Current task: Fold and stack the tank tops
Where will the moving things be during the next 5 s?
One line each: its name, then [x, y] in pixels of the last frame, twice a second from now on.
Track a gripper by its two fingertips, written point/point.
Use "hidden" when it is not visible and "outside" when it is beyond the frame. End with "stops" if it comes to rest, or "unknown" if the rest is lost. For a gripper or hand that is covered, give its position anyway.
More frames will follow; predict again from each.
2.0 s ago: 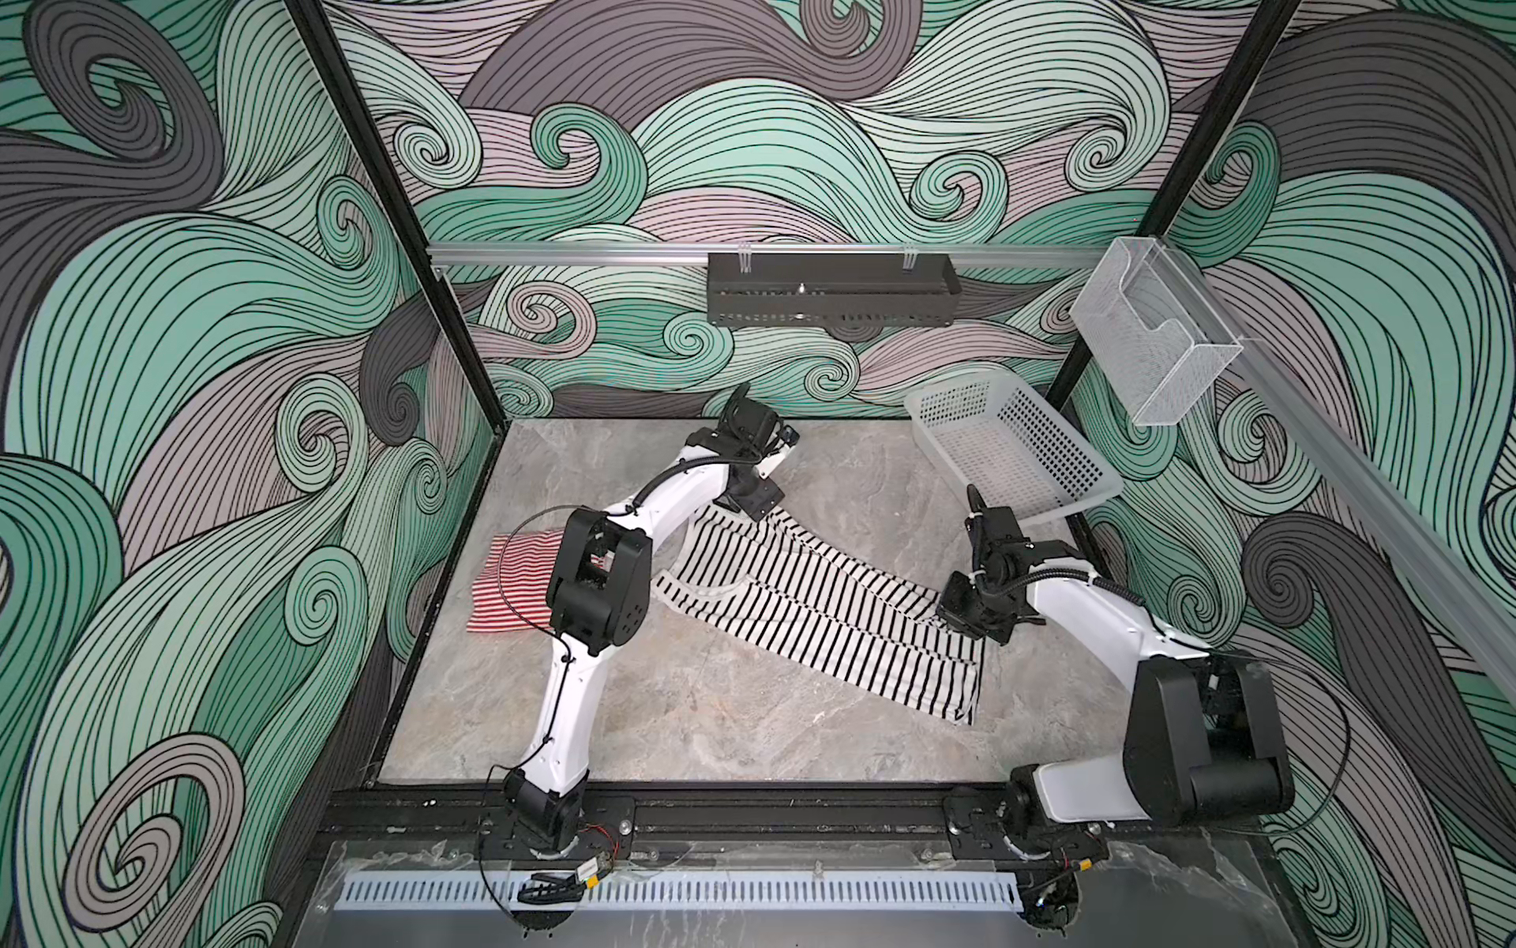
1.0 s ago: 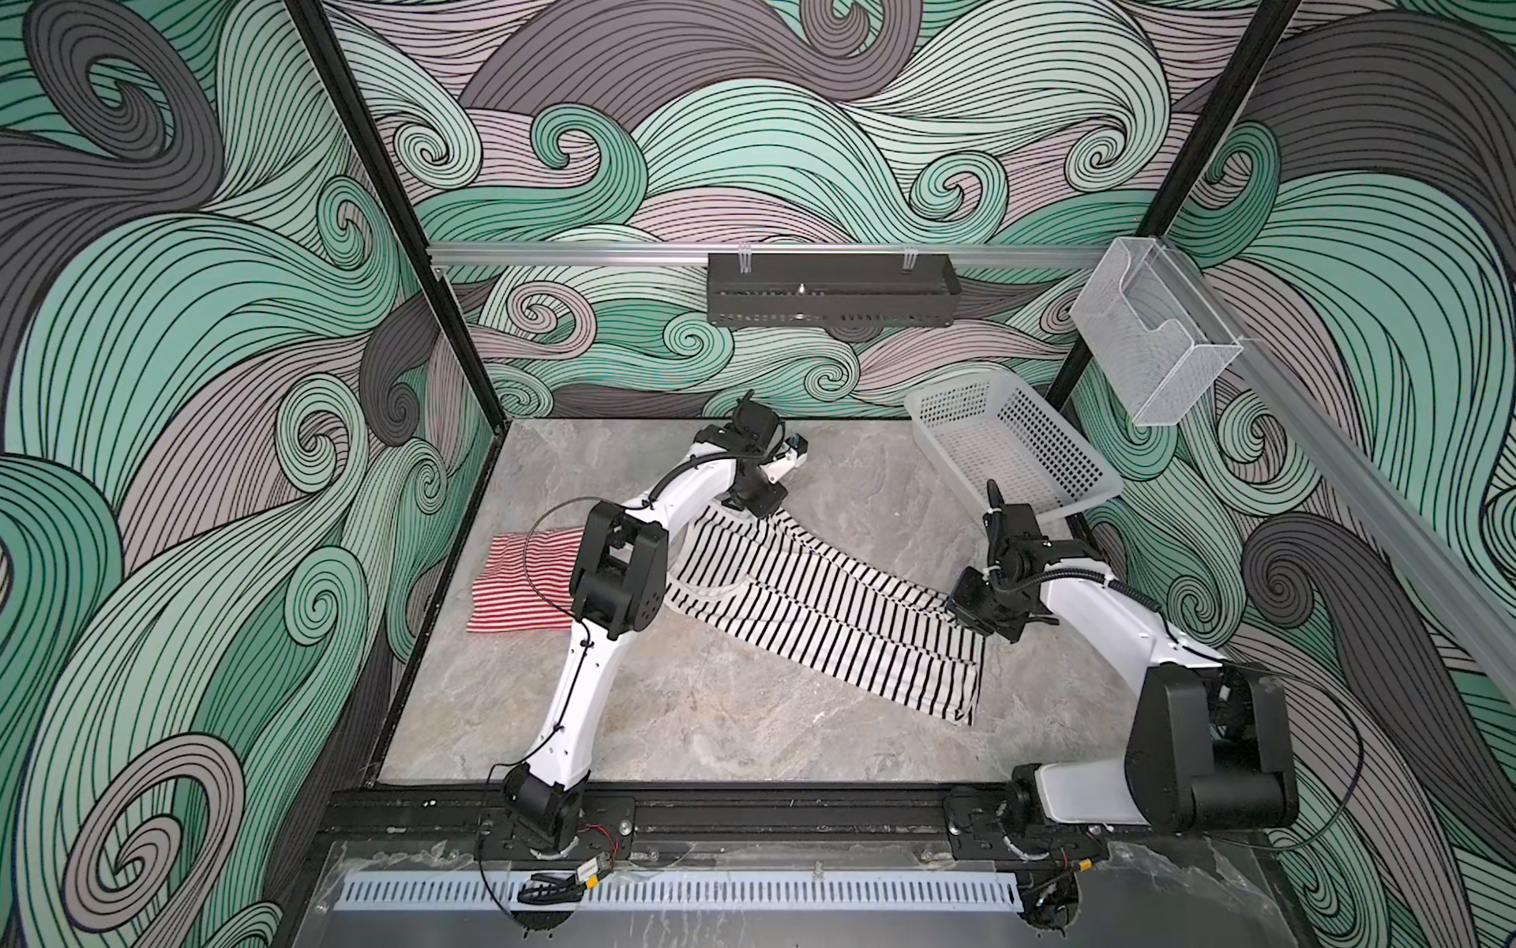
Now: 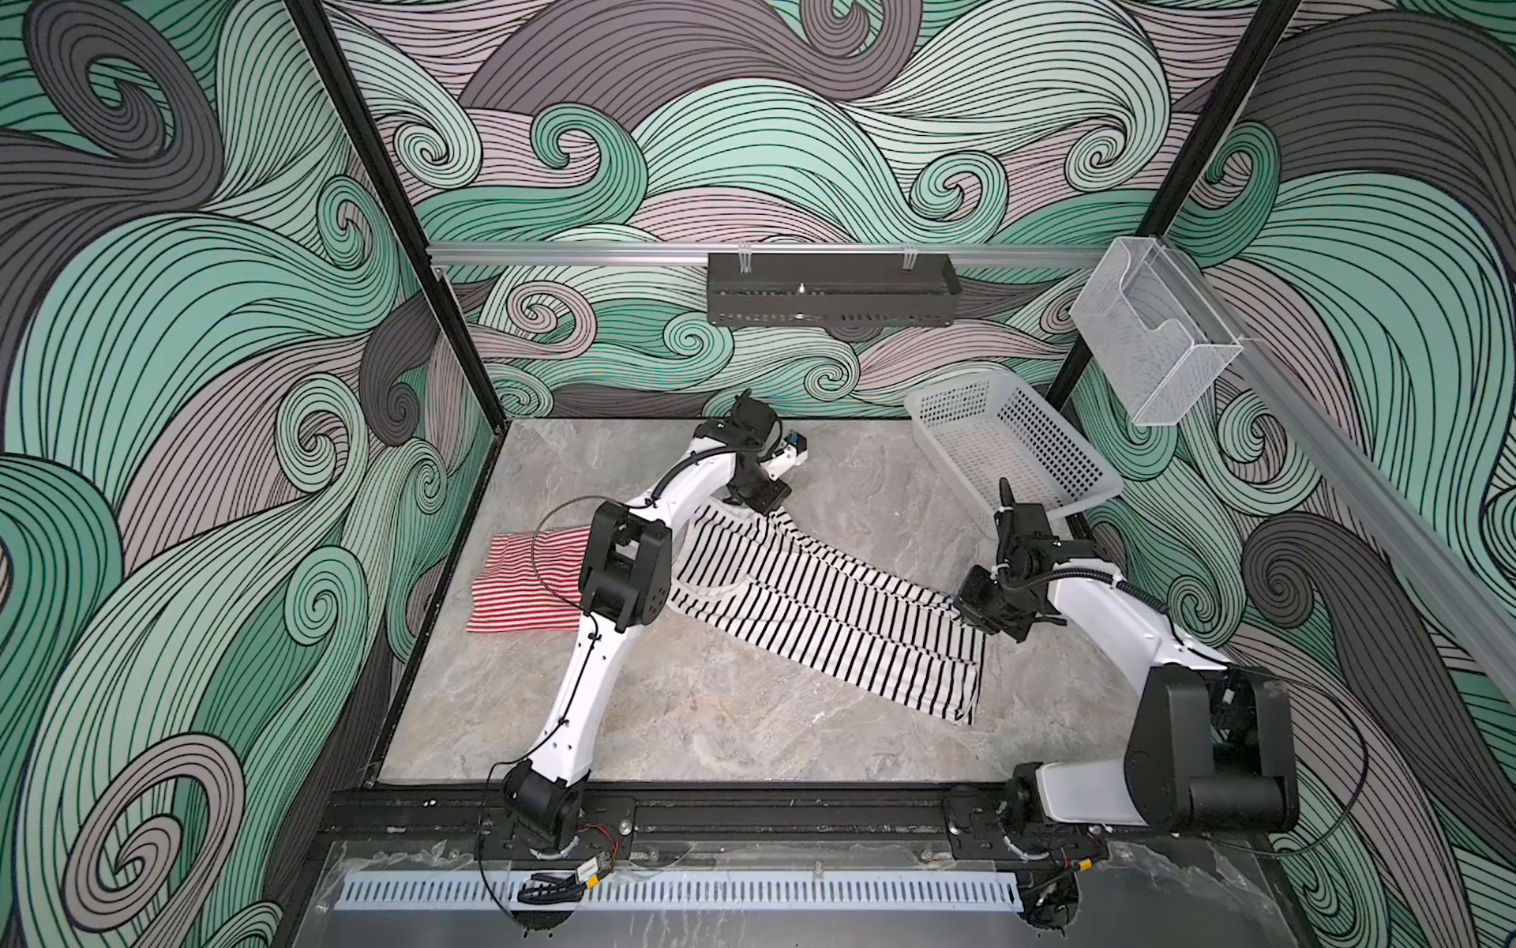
left gripper: [763, 510]/[770, 505] [755, 515]/[762, 510] [746, 548]/[753, 544] [744, 561]/[751, 556] [738, 567]/[745, 563] [757, 566]/[764, 561] [764, 575]/[771, 570] [757, 569]/[764, 564] [754, 529]/[761, 524] [732, 509]/[749, 503] [718, 548]/[736, 539]
right gripper: [959, 607]/[966, 614] [965, 614]/[972, 621] [970, 627]/[977, 634] [967, 647]/[975, 656] [974, 650]/[983, 663] [965, 637]/[974, 651] [959, 632]/[969, 643] [950, 637]/[957, 644] [902, 662]/[909, 669] [871, 642]/[884, 654] [865, 629]/[882, 642]

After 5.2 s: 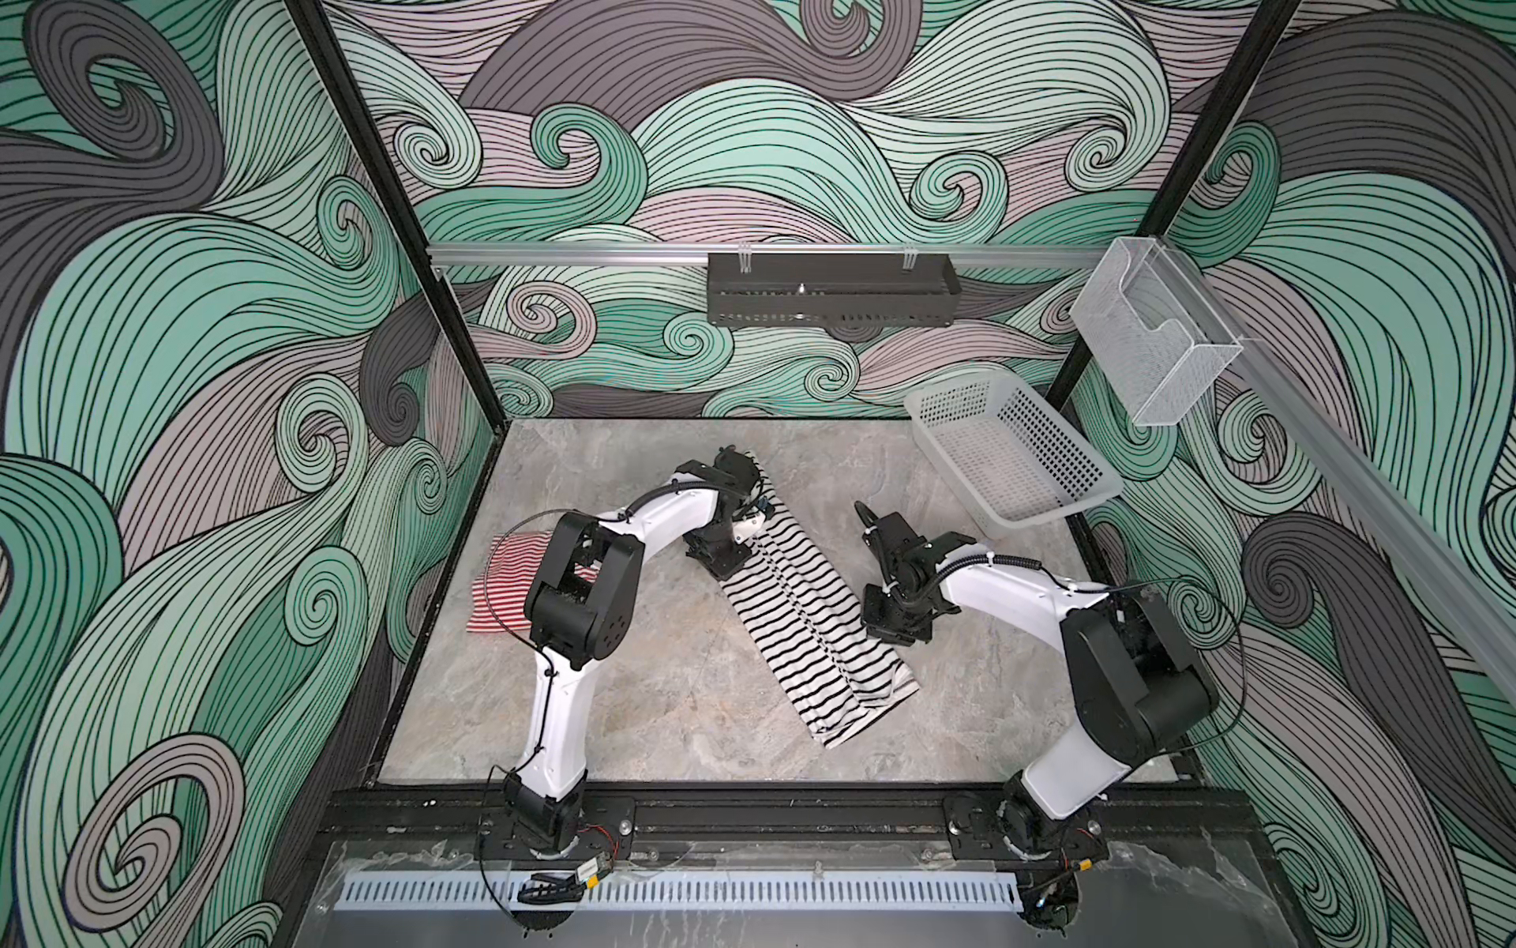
black-and-white striped tank top: [801, 607] [801, 607] [784, 590] [784, 590] [784, 590] [784, 590] [785, 585] [786, 582] [789, 584] [801, 600] [803, 575]
left gripper: [715, 574]/[732, 564] [727, 569]/[737, 562] [741, 533]/[751, 526] [708, 550]/[730, 540] [687, 654]/[711, 645] [713, 706]/[737, 697] [732, 721]/[743, 717] [737, 717]/[747, 714] [742, 712]/[752, 709] [746, 704]/[756, 702] [746, 609]/[756, 606]
right gripper: [867, 628]/[884, 640] [867, 661]/[879, 671] [820, 680]/[831, 687] [822, 678]/[838, 692] [824, 702]/[843, 716] [836, 704]/[846, 716] [838, 694]/[845, 701] [844, 688]/[849, 695] [854, 686]/[858, 693] [881, 704]/[886, 711] [865, 603]/[869, 610]

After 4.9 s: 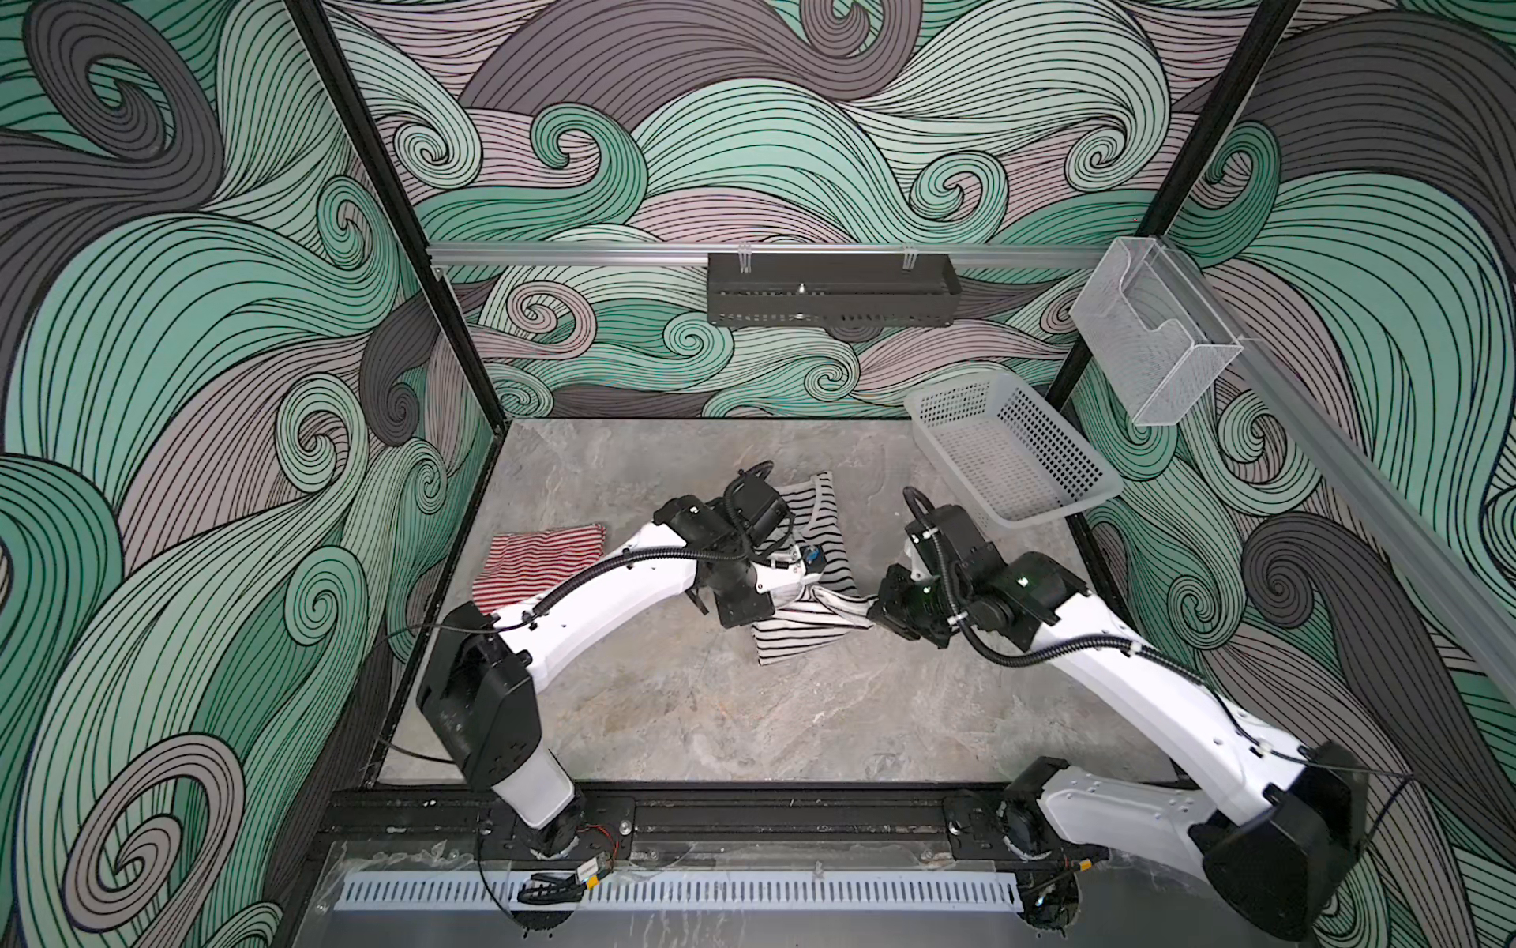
left gripper: [746, 616]/[756, 614] [746, 579]/[756, 574] [748, 569]/[758, 565] [742, 558]/[752, 553] [746, 566]/[758, 559] [751, 574]/[766, 565] [740, 567]/[759, 558] [731, 578]/[753, 568] [727, 645]/[751, 633] [729, 646]/[752, 635] [740, 654]/[760, 642]
right gripper: [867, 611]/[872, 619] [855, 570]/[860, 577] [847, 558]/[852, 565] [842, 539]/[851, 551] [836, 551]/[846, 563] [834, 535]/[847, 548] [837, 520]/[856, 540] [842, 525]/[866, 552] [857, 598]/[882, 631] [856, 612]/[873, 640] [858, 616]/[867, 632]

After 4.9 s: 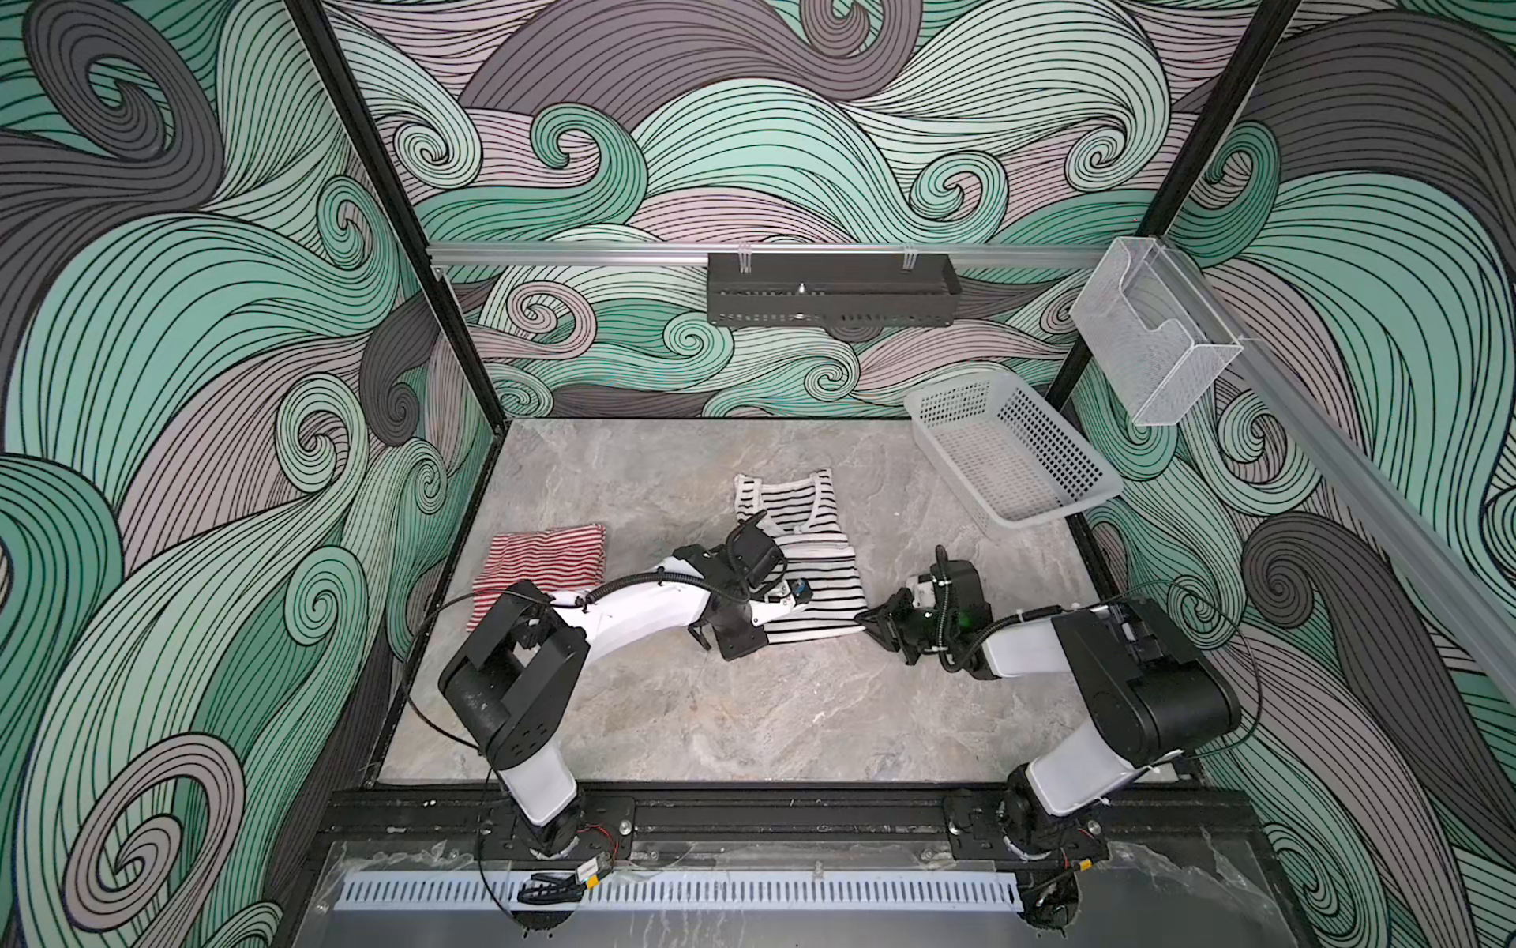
black-and-white striped tank top: [801, 559] [801, 559] [801, 559] [801, 559] [803, 567] [813, 604] [819, 623] [816, 607] [810, 586] [803, 592] [798, 590]
left gripper: [737, 654]/[758, 642] [760, 654]/[776, 640] [797, 651]/[804, 637] [813, 647]/[817, 635] [811, 651]/[814, 645] [789, 686]/[796, 682] [768, 678]/[778, 675] [749, 590]/[758, 585] [744, 573]/[751, 568] [741, 594]/[748, 589] [728, 611]/[738, 602]
right gripper: [857, 616]/[867, 633] [859, 618]/[865, 629] [860, 619]/[865, 628] [860, 619]/[865, 628] [863, 621]/[868, 631] [881, 635]/[886, 643] [886, 622]/[891, 629] [859, 551]/[864, 558] [830, 521]/[836, 529] [818, 514]/[832, 536] [824, 519]/[843, 543]

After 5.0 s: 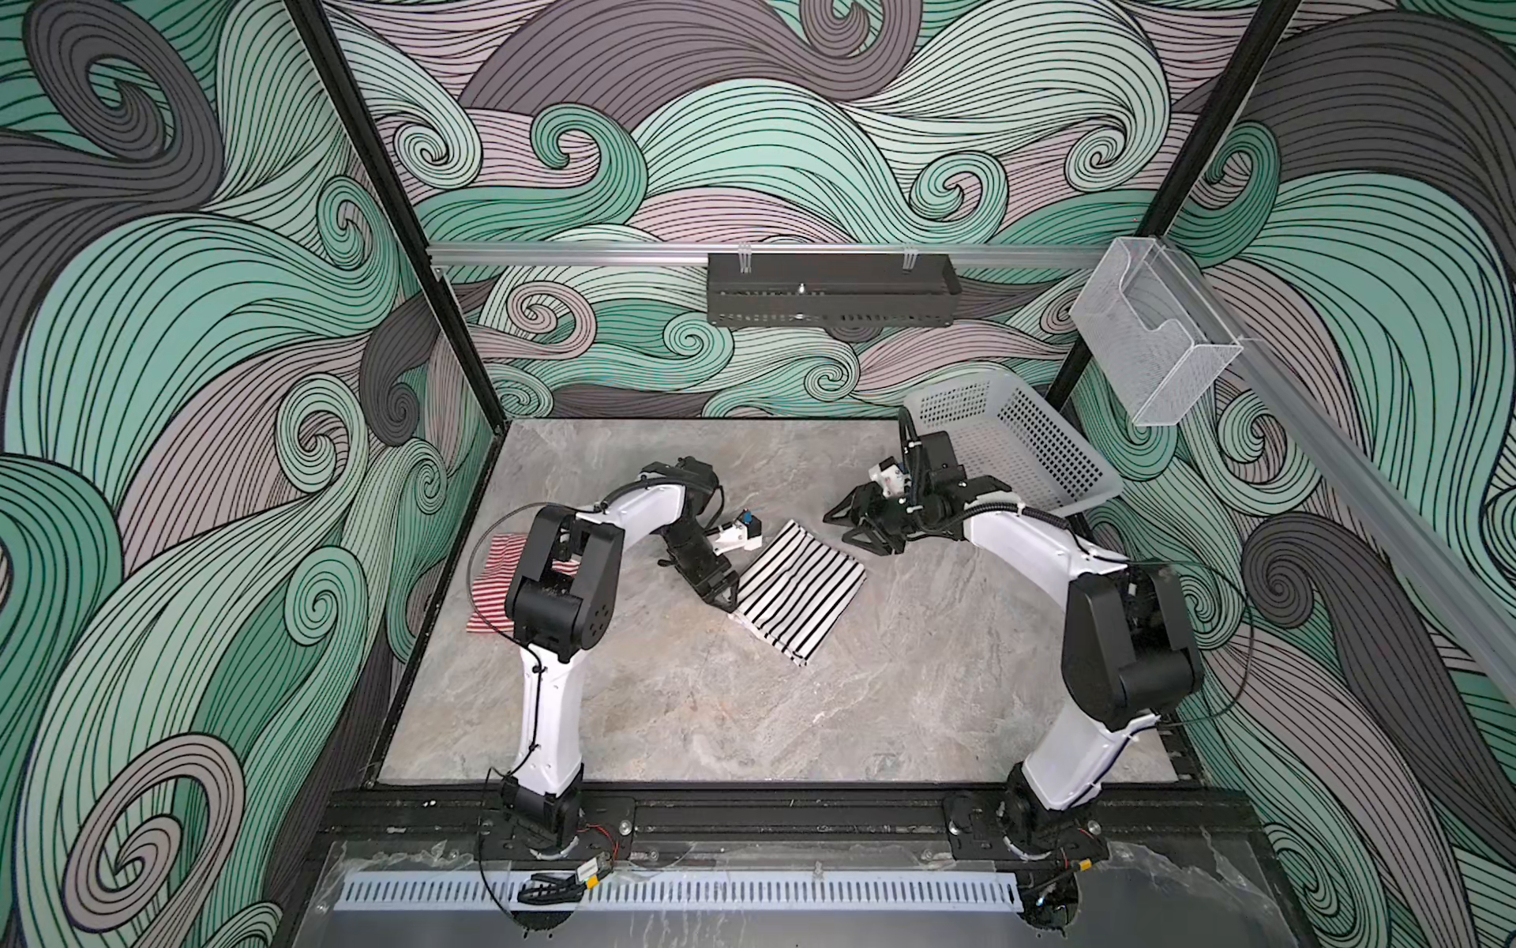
black-and-white striped tank top: [798, 590] [793, 594] [788, 599] [762, 579] [756, 574] [737, 579] [728, 583] [725, 583] [723, 583] [715, 578] [662, 566]
left gripper: [727, 611]/[737, 602] [742, 611]/[753, 603] [757, 611]/[769, 604] [730, 574]/[744, 565] [703, 589]/[718, 574] [682, 591]/[698, 574] [674, 594]/[696, 579] [670, 595]/[704, 583] [673, 595]/[687, 590] [673, 585]/[682, 581] [628, 565]/[637, 559]
right gripper: [824, 517]/[843, 540] [825, 555]/[843, 575] [826, 594]/[843, 609] [806, 587]/[821, 601] [795, 587]/[809, 601] [765, 605]/[781, 619] [750, 613]/[767, 627] [744, 614]/[763, 628] [741, 614]/[760, 628] stops

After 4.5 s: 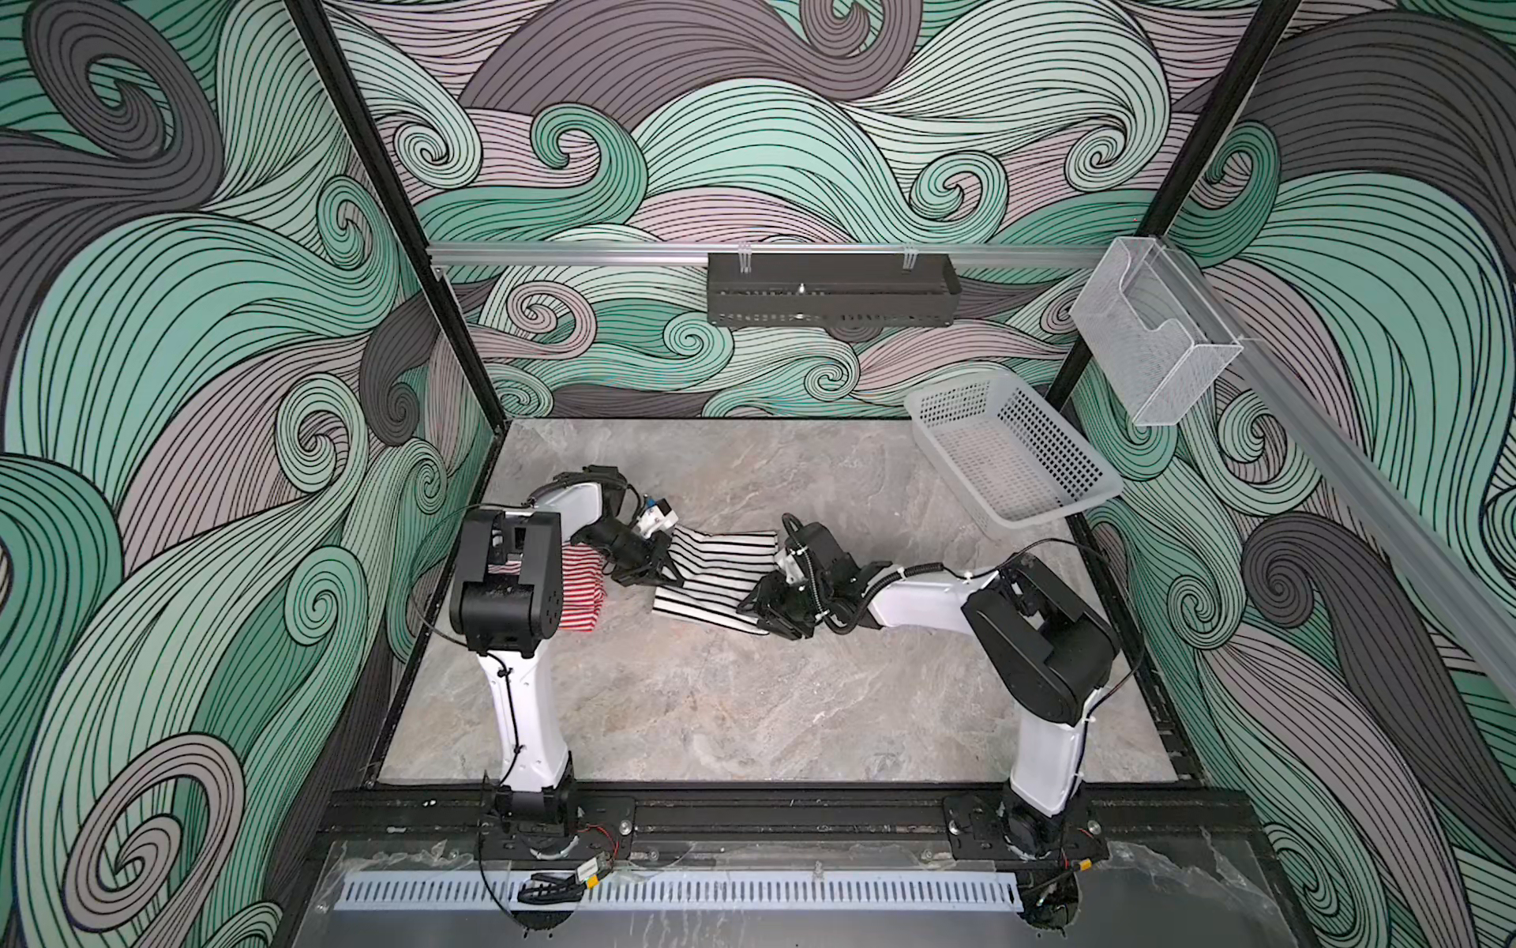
black-and-white striped tank top: [715, 578] [662, 566] [609, 555] [560, 556] [550, 577] stops
left gripper: [673, 585]/[682, 581] [628, 565]/[637, 559] [584, 544]/[591, 537] [533, 543]/[540, 536] [520, 574]/[527, 567] [515, 582]/[522, 573] [501, 583]/[510, 570] [491, 584]/[500, 569] [487, 587]/[496, 567] [512, 554]/[516, 521] [603, 539]/[603, 510]
right gripper: [737, 607]/[758, 623] [741, 602]/[763, 619] [745, 597]/[768, 615] [746, 595]/[770, 614] [744, 595]/[768, 614] [744, 597]/[767, 614] [742, 597]/[766, 615] [741, 599]/[765, 616] [740, 595]/[765, 612] [779, 555]/[807, 574] [890, 520]/[915, 536]

